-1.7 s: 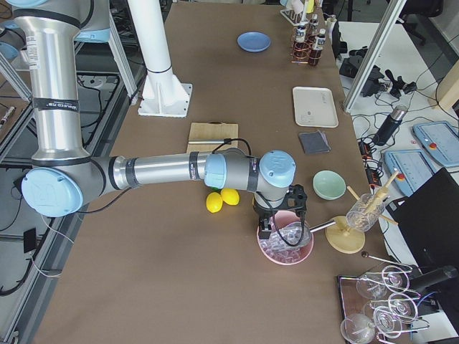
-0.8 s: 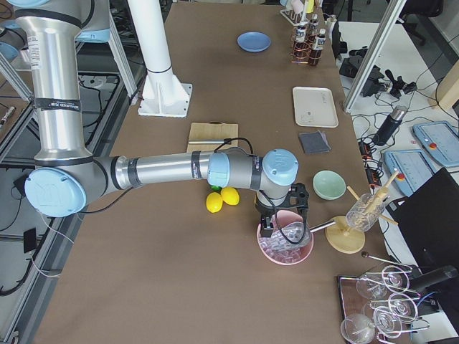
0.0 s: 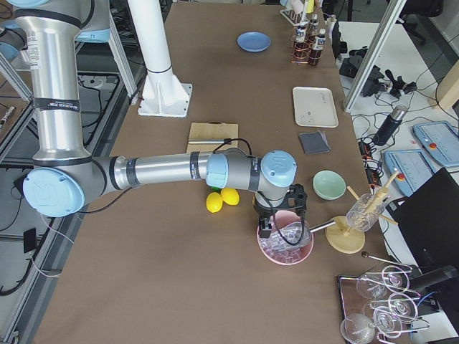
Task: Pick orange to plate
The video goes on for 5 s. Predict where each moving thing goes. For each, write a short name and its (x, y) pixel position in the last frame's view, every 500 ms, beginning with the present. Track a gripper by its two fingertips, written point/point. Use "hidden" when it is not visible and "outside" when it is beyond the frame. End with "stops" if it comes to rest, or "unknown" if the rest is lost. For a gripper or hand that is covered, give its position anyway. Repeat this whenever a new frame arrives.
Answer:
robot's left gripper: outside outside outside outside outside outside outside outside/(262, 5) (263, 19)/(261, 24) (259, 30)/(256, 35) (256, 35)/(254, 38)

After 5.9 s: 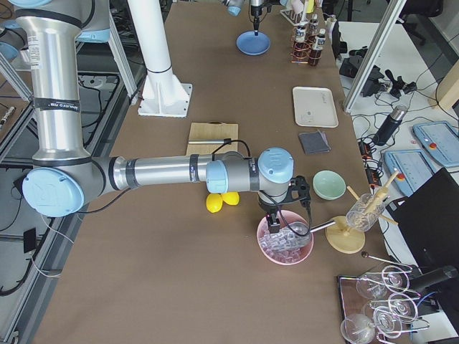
blue plate: (253, 43) (260, 45) (262, 52) (254, 70) (246, 88) (241, 102) (245, 101) (249, 101) stops
orange: hidden hidden (263, 167) (263, 167) (263, 167) (263, 167) (263, 167) (263, 167) (263, 162) (265, 149) (259, 125)
robot's left gripper: (255, 36)/(255, 37) (263, 33)/(263, 34) (260, 46)/(260, 46) (253, 70)/(253, 70) (239, 90)/(240, 90) (236, 92)/(236, 93) (244, 90)/(244, 90) (246, 87)/(248, 89) (246, 83)/(251, 86) (253, 74)/(257, 77) (267, 47)/(266, 52)
robot's right gripper: (266, 203)/(271, 228) (280, 186)/(286, 210) (282, 159)/(287, 180) (276, 143)/(280, 160) (271, 145)/(275, 162) (269, 155)/(272, 171) (267, 157)/(270, 172) (264, 159)/(267, 174) (262, 160)/(265, 174) (265, 144)/(268, 155) (264, 109)/(266, 120)

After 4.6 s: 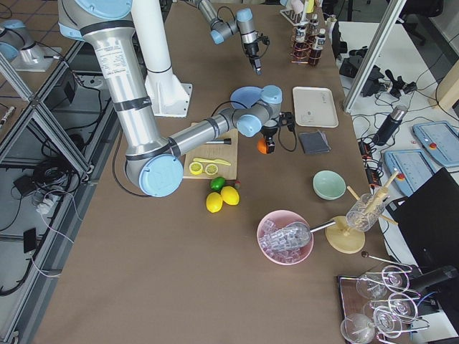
orange: (265, 145) (256, 118) (250, 99) stops
robot's left gripper: (257, 68)/(260, 72) (269, 38)/(268, 44) (269, 22)/(268, 27) (268, 19)/(267, 24) (267, 19)/(267, 24) (266, 19)/(266, 24) (264, 11)/(263, 17) outside/(260, 2) outside stops
robot's right gripper: (266, 133)/(269, 145) (261, 103)/(263, 113) (250, 95)/(251, 105) (248, 96)/(249, 105) (250, 93)/(251, 103) (263, 84)/(265, 98) (273, 100)/(272, 117) (277, 149)/(279, 168) (272, 198)/(278, 220) (271, 213)/(277, 238) (269, 217)/(274, 243)

